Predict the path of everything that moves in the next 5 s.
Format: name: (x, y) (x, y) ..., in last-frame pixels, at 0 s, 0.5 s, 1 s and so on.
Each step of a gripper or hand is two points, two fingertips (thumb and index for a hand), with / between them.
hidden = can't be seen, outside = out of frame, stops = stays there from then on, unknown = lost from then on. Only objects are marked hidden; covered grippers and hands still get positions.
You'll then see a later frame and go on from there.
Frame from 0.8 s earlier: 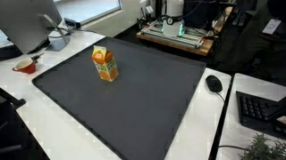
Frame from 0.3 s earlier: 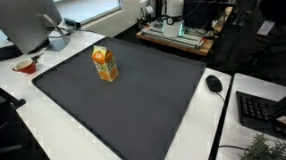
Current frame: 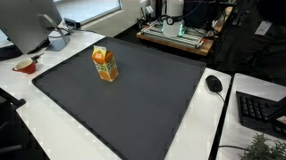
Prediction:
human hand: outside outside (262, 7)/(262, 21) (265, 3)/(262, 19) outside outside (269, 1)/(270, 6) (265, 2)/(266, 9) (261, 3)/(263, 12) (257, 4)/(259, 15) (252, 6)/(254, 17)
gripper: outside outside outside/(166, 6) outside/(152, 13) (137, 3)/(151, 16) (130, 16)/(144, 24) (119, 31)/(132, 32) (120, 46)/(131, 42) (121, 56)/(131, 49) (115, 70)/(125, 60) (109, 76)/(118, 65)

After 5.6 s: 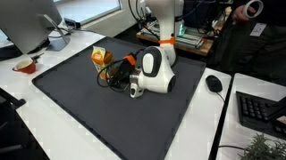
orange juice carton: (105, 64) (103, 65) (103, 61) (103, 57) (103, 56) (103, 56) (103, 57) (103, 59) (104, 62) (105, 65) (105, 65)
human hand: (247, 9)/(248, 20) (251, 1)/(250, 4) outside outside outside outside (253, 1)/(253, 6) (250, 3)/(250, 12) (251, 2)/(252, 10) (253, 0)/(255, 4) outside
gripper: (106, 78)/(115, 68) (106, 78)/(113, 69) (106, 75)/(114, 66) (105, 70)/(114, 62) (105, 70)/(114, 62) (105, 70)/(114, 62) (105, 70)/(114, 62) (105, 72)/(114, 64) (106, 75)/(114, 67) (105, 77)/(115, 67) (111, 73)/(121, 63)

